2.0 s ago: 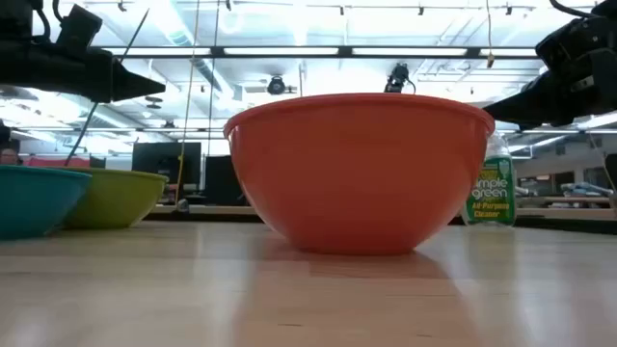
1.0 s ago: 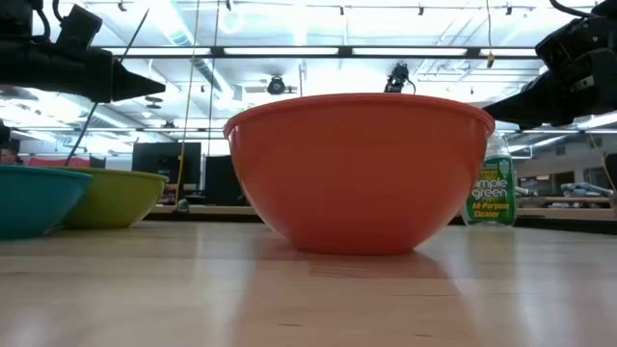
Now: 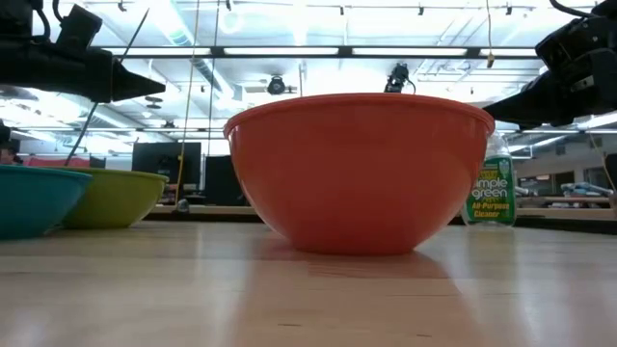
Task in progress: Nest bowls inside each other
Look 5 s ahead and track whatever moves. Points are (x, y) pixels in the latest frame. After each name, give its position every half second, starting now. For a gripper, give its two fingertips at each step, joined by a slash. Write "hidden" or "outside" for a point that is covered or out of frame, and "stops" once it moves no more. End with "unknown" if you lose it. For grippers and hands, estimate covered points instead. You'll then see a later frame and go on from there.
orange bowl: (359, 173) (359, 173) (359, 173) (359, 173) (359, 173) (359, 173) (359, 173) (359, 173) (343, 126) (328, 79) (314, 72)
robot's left gripper: (164, 87)/(164, 87) (164, 85)/(164, 86) outside outside outside outside (217, 35)/(222, 26) (211, 74)/(220, 58) (211, 73)/(219, 57) (208, 65)/(215, 46) (202, 38)/(208, 15)
robot's right gripper: (481, 115)/(480, 115) (475, 100)/(475, 100) outside outside outside outside (373, 97)/(374, 108) (371, 161)/(375, 176) (378, 193)/(379, 198) (384, 183)/(384, 184) (330, 99)/(330, 100)

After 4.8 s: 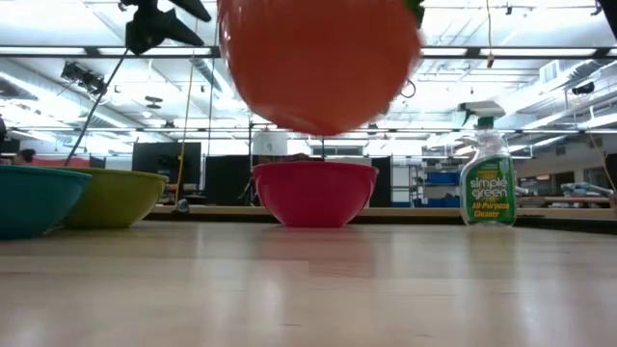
orange bowl: (319, 50) (307, 106) (311, 155) (315, 179) hidden hidden hidden hidden hidden hidden hidden
lime green bowl: (102, 198) (102, 198) (102, 198) (102, 198) (102, 198) (102, 198) (102, 198) (103, 198) (128, 189) (233, 136) (299, 126)
robot's left gripper: (204, 43)/(210, 20) (204, 38)/(211, 15) (206, 38)/(213, 15) (207, 37)/(214, 14) (207, 37)/(214, 15) (186, 93)/(197, 78) (149, 162)/(160, 162) (147, 188)/(154, 194) (141, 201)/(141, 201) (230, 125)/(230, 125) (295, 143)/(295, 143)
robot's right gripper: (337, 112)/(337, 113) (337, 113)/(338, 114) (342, 162)/(342, 162) (344, 170)/(346, 171) (341, 165)/(349, 168) (345, 126)/(353, 129) (350, 59)/(357, 65) (346, 49)/(353, 56) (344, 47)/(351, 54) (359, 36)/(366, 44) outside/(397, 3)

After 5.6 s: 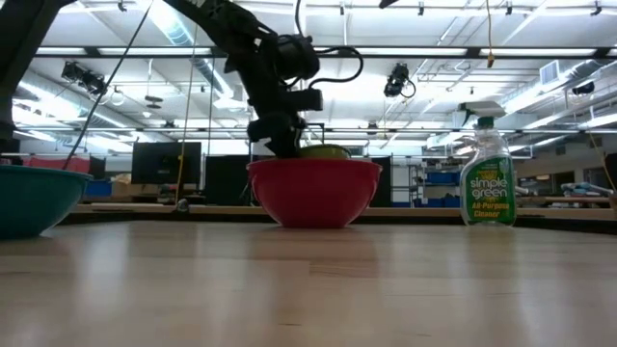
teal bowl: (15, 201) (15, 201) (15, 201) (13, 201) (16, 200) (71, 194) (282, 100) (310, 173) hidden hidden hidden
robot's left gripper: (303, 173)/(302, 174) (302, 133)/(302, 132) (189, 101)/(180, 83) (102, 156)/(65, 149) (82, 202)/(45, 200) (124, 179)/(123, 179) (267, 106)/(267, 106) (287, 177)/(288, 177) (273, 136)/(281, 136) (161, 50)/(138, 29) outside
robot's right gripper: outside/(380, 7) outside/(380, 8) (371, 9)/(379, 17) (350, 15)/(358, 25) (348, 13)/(355, 24) (355, 17)/(363, 27) (364, 25)/(372, 34) stops

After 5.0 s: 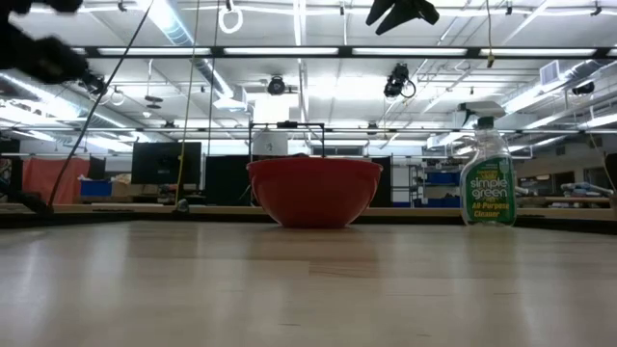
small pink bowl: hidden hidden hidden (10, 144) (173, 138) (296, 133) hidden hidden hidden hidden hidden
robot's left gripper: outside outside outside outside (224, 142)/(224, 141) (302, 164)/(302, 164) (301, 179)/(307, 177) (290, 107)/(298, 103) (233, 80)/(236, 68) (192, 94)/(196, 81) (180, 116)/(181, 110)
robot's right gripper: (368, 25)/(376, 33) (367, 24)/(375, 33) (367, 24)/(375, 33) (364, 21)/(372, 30) (376, 42)/(384, 49) (372, 56)/(381, 64) (383, 42)/(392, 50) (403, 46)/(411, 54) (412, 53)/(414, 68) (452, 74)/(452, 86) (461, 99)/(461, 111)

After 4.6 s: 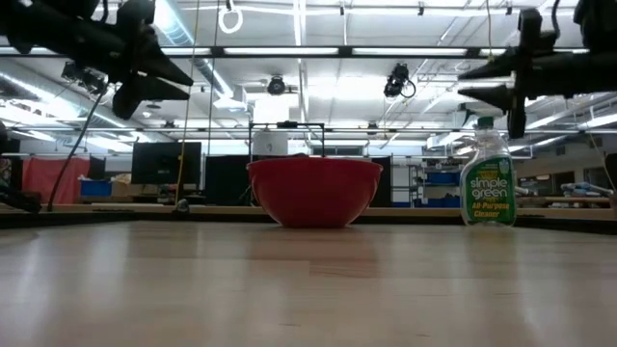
robot's left gripper: (189, 95)/(193, 83) (177, 117)/(178, 113) (173, 119)/(173, 119) stops
robot's right gripper: (456, 78)/(456, 89) (462, 102)/(461, 114) (463, 93)/(462, 102) (462, 103)/(461, 106) stops

